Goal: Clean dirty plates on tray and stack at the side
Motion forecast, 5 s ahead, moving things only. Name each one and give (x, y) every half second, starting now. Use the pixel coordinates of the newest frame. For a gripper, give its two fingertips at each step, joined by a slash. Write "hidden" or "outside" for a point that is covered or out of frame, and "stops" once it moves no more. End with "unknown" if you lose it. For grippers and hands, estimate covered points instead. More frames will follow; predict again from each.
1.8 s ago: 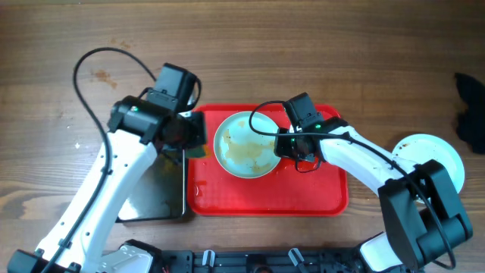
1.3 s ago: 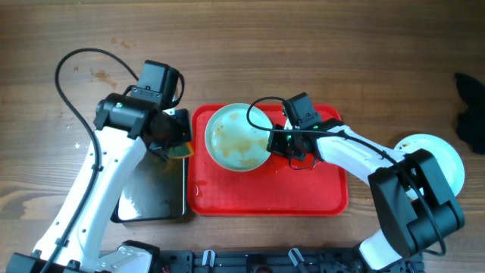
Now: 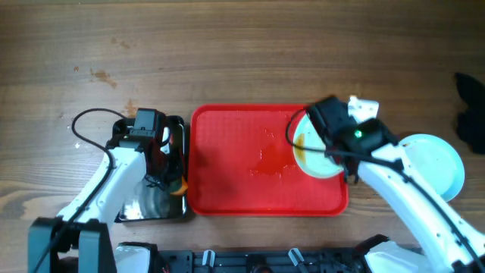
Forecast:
pale green plate: (322, 145) (338, 125) (349, 112) (355, 103) (361, 94) (381, 113) (404, 139) (427, 165) (431, 170) stops
green and orange sponge: (177, 180) (177, 179) (176, 178) (176, 176) (175, 175) (174, 175) (173, 176) (172, 176) (168, 167) (165, 160) (164, 157)
robot's left gripper: (177, 174)/(177, 174) (179, 174)/(179, 174) (179, 170)/(179, 170) (179, 170)/(179, 170) (178, 170)/(178, 170) (171, 168)/(171, 168) (171, 169)/(171, 169) (171, 170)/(171, 170) (170, 169)/(170, 169) (137, 166)/(172, 154) (119, 130)/(159, 117)
robot's right gripper: (359, 145)/(360, 145) (390, 118)/(390, 118) (363, 74)/(364, 74) (330, 72)/(331, 72) (383, 96)/(383, 96) (441, 161)/(442, 161) (434, 196)/(434, 196) (441, 189)/(447, 216) (433, 128)/(448, 154) (417, 106)/(445, 137) (407, 79)/(447, 87)

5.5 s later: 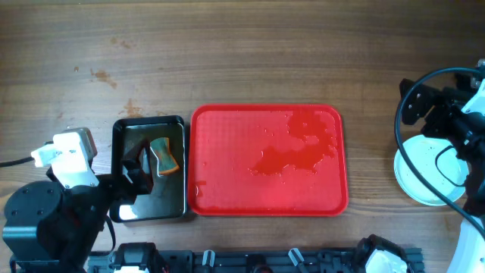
robot's right gripper: (404, 82)/(445, 88) (395, 79)/(427, 92) (398, 80)/(433, 93) (389, 82)/(423, 85) (380, 84)/(406, 88) (389, 59)/(418, 50) (333, 61)/(371, 33) (374, 123)/(445, 84) (345, 141)/(401, 114) (329, 148)/(376, 125) (338, 140)/(382, 130)

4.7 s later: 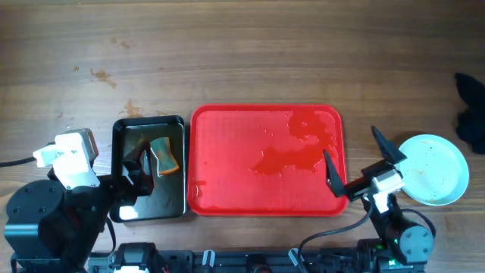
robot's left gripper: (94, 150)/(143, 145) (94, 150)/(143, 145) (94, 150)/(143, 145) (94, 150)/(143, 145) (81, 139)/(132, 133) (72, 134)/(126, 133) (99, 138)/(147, 141) (121, 139)/(163, 142) (126, 135)/(168, 141) (137, 144)/(175, 148) (137, 144)/(175, 148)
robot's right gripper: (327, 149)/(373, 128) (339, 142)/(381, 136) stops

